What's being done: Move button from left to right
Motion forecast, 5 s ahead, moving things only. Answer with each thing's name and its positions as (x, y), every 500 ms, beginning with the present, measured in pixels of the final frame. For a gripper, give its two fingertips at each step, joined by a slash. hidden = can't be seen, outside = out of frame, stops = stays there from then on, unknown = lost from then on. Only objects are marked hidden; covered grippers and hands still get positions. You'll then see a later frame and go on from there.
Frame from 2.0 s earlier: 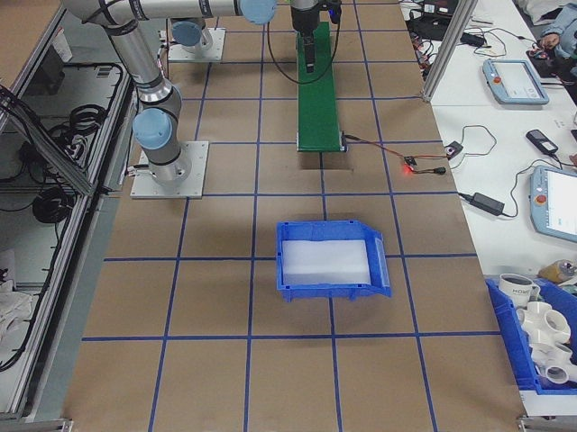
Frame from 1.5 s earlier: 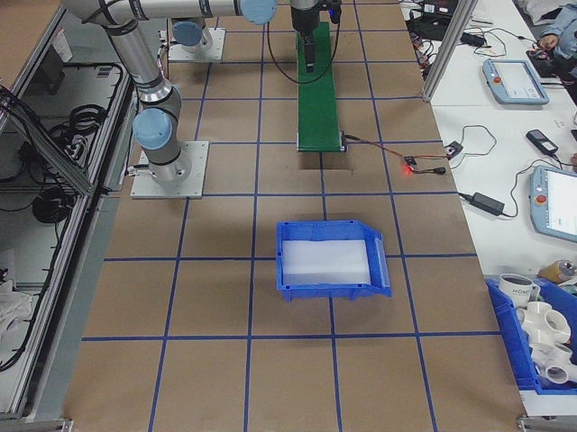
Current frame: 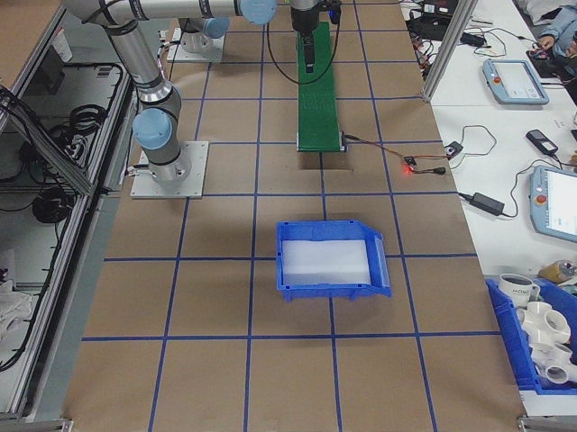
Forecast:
robot's left gripper: outside outside outside outside outside outside/(291, 0) outside/(289, 2) outside outside outside outside

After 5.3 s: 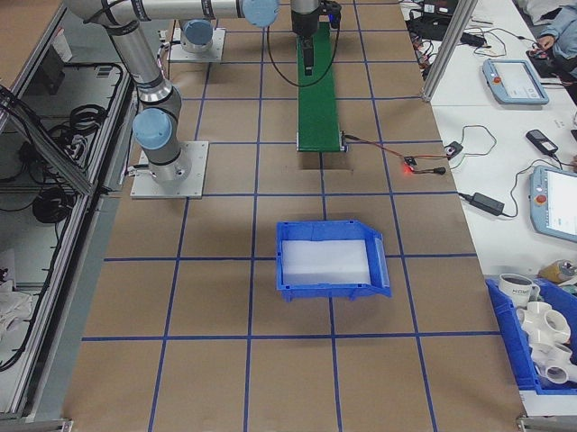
green push button: hidden hidden hidden hidden (314, 36) (314, 43) (314, 52) (314, 62) (314, 71) (315, 81) (316, 91)
robot's left gripper: (315, 7)/(315, 7) (312, 19)/(312, 19) (311, 17)/(312, 25) (310, 14)/(311, 24) outside/(306, 11) outside stops
robot's right gripper: (307, 59)/(309, 76) (307, 59)/(309, 76) (307, 59)/(309, 76) (307, 59)/(309, 76) (306, 59)/(309, 76) (306, 56)/(309, 75) (315, 54)/(317, 74) (324, 57)/(323, 78) (326, 62)/(322, 82) (325, 66)/(320, 86) (320, 84)/(318, 92)

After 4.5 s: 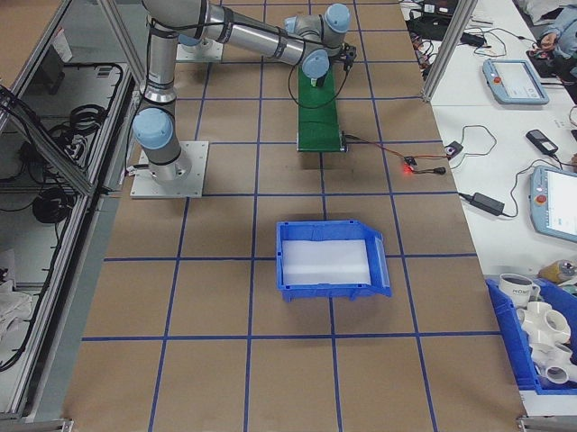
green push button: (315, 80) (316, 90) (318, 96) (321, 98) (335, 110) (338, 144) (333, 193) (335, 231) (334, 253) (333, 260) (333, 261)
robot's right gripper: (325, 66)/(320, 86) (321, 81)/(318, 92) (317, 99)/(317, 99) (320, 99)/(320, 99) (338, 103)/(338, 103) (339, 141)/(339, 141) (329, 192)/(329, 192) (333, 237)/(333, 237) (331, 252)/(331, 252) (328, 257)/(328, 262) (328, 255)/(329, 269)

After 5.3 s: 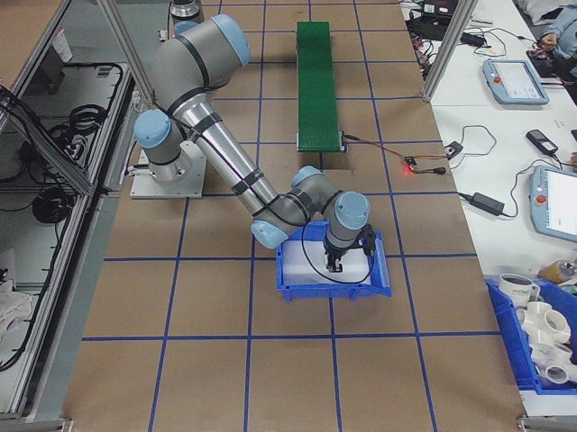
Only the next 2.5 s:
robot's right gripper: (329, 249)/(332, 273) (331, 244)/(334, 271) (327, 211)/(331, 239) (340, 127)/(346, 149) (338, 59)/(343, 77) (329, 45)/(335, 63)

